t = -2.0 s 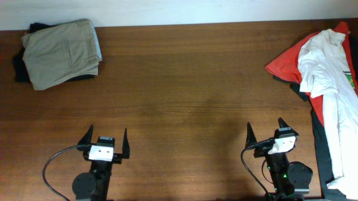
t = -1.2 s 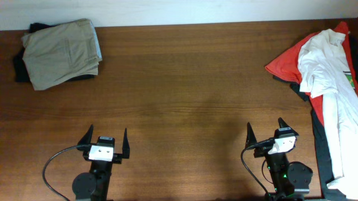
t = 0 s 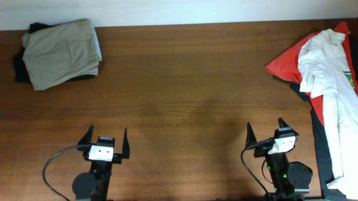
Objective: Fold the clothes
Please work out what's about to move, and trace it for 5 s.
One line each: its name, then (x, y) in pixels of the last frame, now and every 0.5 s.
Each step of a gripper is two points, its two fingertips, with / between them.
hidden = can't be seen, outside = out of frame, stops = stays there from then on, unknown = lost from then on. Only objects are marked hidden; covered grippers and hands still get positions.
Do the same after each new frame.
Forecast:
robot's right gripper: (249, 123)/(279, 119) (249, 123)/(278, 117) (246, 128)/(268, 113) (280, 67)/(313, 72) (311, 42)/(342, 51) (306, 73)/(332, 80) (299, 81)/(321, 85) (299, 86)/(317, 90) (303, 87)/(313, 89) (295, 85)/(312, 89) (300, 86)/(309, 88)

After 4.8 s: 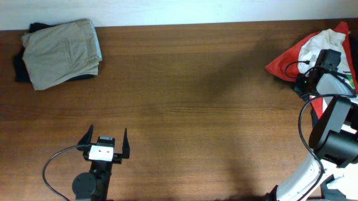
white t-shirt: (336, 98) (336, 98) (336, 98) (320, 101) (304, 104) (270, 111) (200, 126) (195, 128) stops
robot's left gripper: (92, 126)/(123, 129) (92, 126)/(123, 129) (92, 126)/(123, 129) (92, 126)/(123, 129) (92, 126)/(123, 129) (92, 126)/(123, 129) (92, 126)/(123, 129) (92, 126)/(123, 129) (92, 126)/(123, 129) (94, 119)/(128, 127) (95, 94)/(129, 108)
robot's right gripper: (298, 86)/(310, 89) (302, 87)/(308, 88) (305, 86)/(305, 86) (326, 64)/(327, 64) (331, 39)/(331, 39) (212, 26)/(212, 25) (137, 73)/(145, 67) (169, 66)/(199, 56) (266, 66)/(298, 74) (282, 69)/(312, 80) (282, 69)/(312, 80)

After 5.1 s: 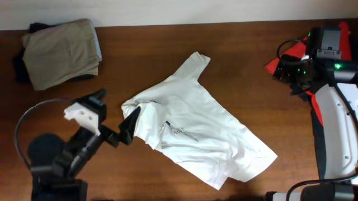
robot's left gripper: (105, 90)/(135, 106) (123, 128)/(149, 123) (137, 141)/(162, 131) (144, 147)/(163, 133) (144, 146)/(162, 132) (144, 146)/(158, 136) (146, 145)/(157, 136) (147, 144)/(155, 136) (144, 143)/(150, 138) (146, 140)/(146, 140) (122, 124)/(122, 124)
robot's right gripper: (281, 69)/(312, 80) (282, 69)/(312, 80) (282, 69)/(312, 80) (281, 69)/(312, 80) (281, 69)/(312, 80) (282, 69)/(312, 80) (282, 69)/(312, 80) (282, 69)/(312, 80) (282, 69)/(312, 80) (281, 69)/(312, 80) (283, 60)/(313, 71)

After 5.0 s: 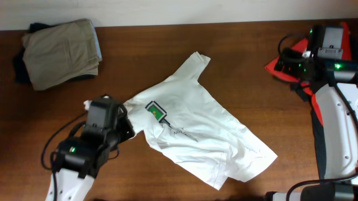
white t-shirt: (191, 127) (189, 127) (189, 127) (189, 127) (189, 127) (189, 127) (187, 126) (180, 117) (175, 109) (186, 115) (180, 108)
robot's left gripper: (122, 124)/(122, 124) (99, 126)/(99, 126) (98, 126)/(98, 126) (99, 126)/(99, 126) (99, 126)/(99, 126) (99, 125)/(99, 125) (99, 125)/(99, 125) (86, 107)/(86, 107) (4, 120)/(4, 120) outside (85, 16)/(85, 16)
robot's right gripper: (283, 60)/(313, 71) (243, 83)/(268, 90) (208, 148)/(231, 144) (210, 158)/(232, 156) (212, 156)/(227, 155) (213, 157)/(226, 156) (220, 155)/(220, 155) (226, 117)/(226, 117) (292, 73)/(293, 73) outside (265, 12)/(265, 12)

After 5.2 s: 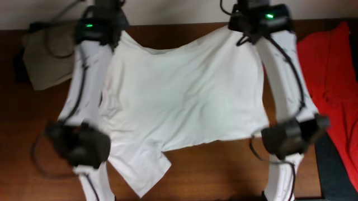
robot's left gripper: (109, 22)/(109, 22) (111, 45)/(134, 39) (80, 45)/(114, 36) (62, 83)/(100, 69) (96, 144)/(124, 128) (118, 172)/(141, 154) (121, 178)/(142, 161) (130, 174)/(142, 164) (136, 170)/(139, 168) stops
robot's right gripper: (245, 20)/(246, 20) (245, 34)/(271, 40) (264, 32)/(296, 42) (275, 50)/(309, 65) (271, 62)/(301, 78) (270, 60)/(298, 76) (271, 62)/(299, 78) (272, 66)/(299, 81) (260, 106)/(280, 122) (257, 117)/(270, 129) (263, 117)/(267, 121)

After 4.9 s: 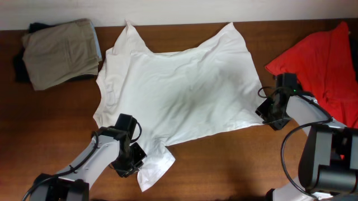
white t-shirt: (175, 99) (174, 105) (179, 107) (181, 96) (181, 93) (181, 90) (181, 90) (181, 90) (181, 90) (180, 94) (180, 98)
robot's left gripper: (138, 169)/(139, 168) (134, 178)/(134, 178) (129, 165)/(129, 165) (119, 130)/(119, 130) (121, 110)/(121, 110) (118, 111)/(118, 111) (93, 118)/(112, 100) (116, 117)/(117, 117) (121, 123)/(121, 123) (99, 129)/(99, 129) (81, 123)/(81, 123)
robot's right gripper: (261, 115)/(269, 123) (267, 125)/(267, 125) (283, 122)/(284, 122) (286, 101)/(286, 101) (269, 85)/(269, 85) (266, 84)/(266, 84) (257, 72)/(277, 86) (260, 85)/(261, 86) (257, 96)/(257, 96) (265, 112)/(265, 112) (273, 119)/(273, 119)

